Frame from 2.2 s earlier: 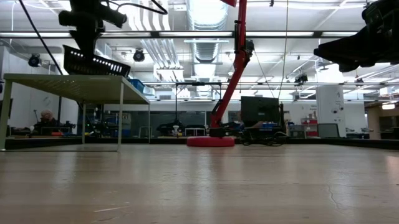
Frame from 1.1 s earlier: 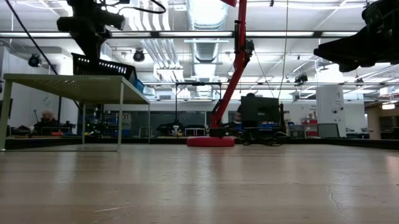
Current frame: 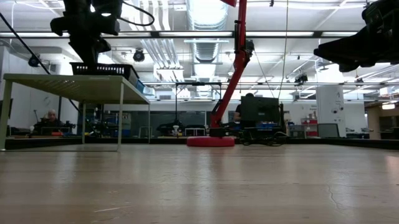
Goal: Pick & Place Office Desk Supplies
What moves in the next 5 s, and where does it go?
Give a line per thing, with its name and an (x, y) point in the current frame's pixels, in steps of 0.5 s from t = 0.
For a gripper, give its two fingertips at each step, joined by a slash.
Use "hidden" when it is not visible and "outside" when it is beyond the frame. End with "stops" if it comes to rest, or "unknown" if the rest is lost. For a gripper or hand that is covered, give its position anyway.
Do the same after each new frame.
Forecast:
robot's left gripper: (93, 72)/(92, 72) (93, 73)/(92, 73) (96, 73)/(90, 71) (96, 70)/(90, 68) (99, 53)/(93, 47) (87, 36)/(81, 21) (77, 27)/(69, 8) (75, 27)/(68, 8) (41, 14)/outside outside outside

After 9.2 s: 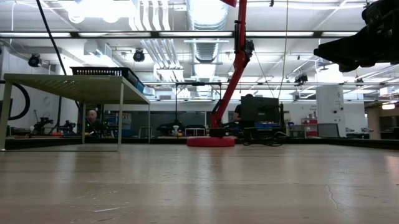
yellow plastic basket: hidden hidden hidden (7, 129) (19, 102) (29, 41) (58, 30) (78, 30) (81, 32) (80, 36) (84, 38)
robot's left gripper: outside outside outside (29, 123)/(27, 123) (57, 89)/(55, 88) (51, 53)/(50, 51) (85, 52)/(85, 51) (98, 53)/(99, 53) (63, 40)/(65, 39) (54, 48)/(56, 47) (51, 47)/(53, 46)

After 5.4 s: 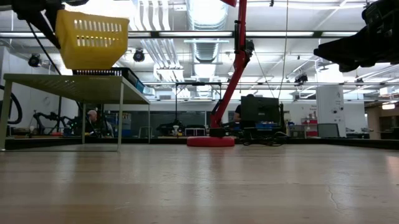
yellow plastic basket: (92, 40) (75, 15) (67, 23) (59, 34) (63, 43) (68, 51) (73, 60) (76, 62) stops
robot's left gripper: (61, 49)/(63, 48) (76, 28)/(77, 27) (80, 31)/(80, 30) (88, 43)/(88, 42) (97, 61)/(97, 61) (102, 62)/(102, 61) (103, 68)/(102, 68) (107, 69)/(106, 68) (108, 69)/(105, 67) (108, 61)/(105, 58) (124, 23)/(123, 13)

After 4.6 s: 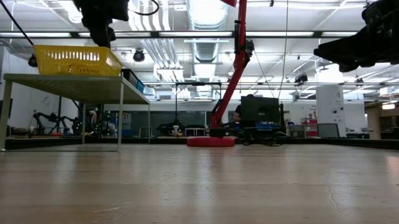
robot's left gripper: (108, 56)/(105, 52) (140, 1)/outside outside outside outside outside outside outside stops

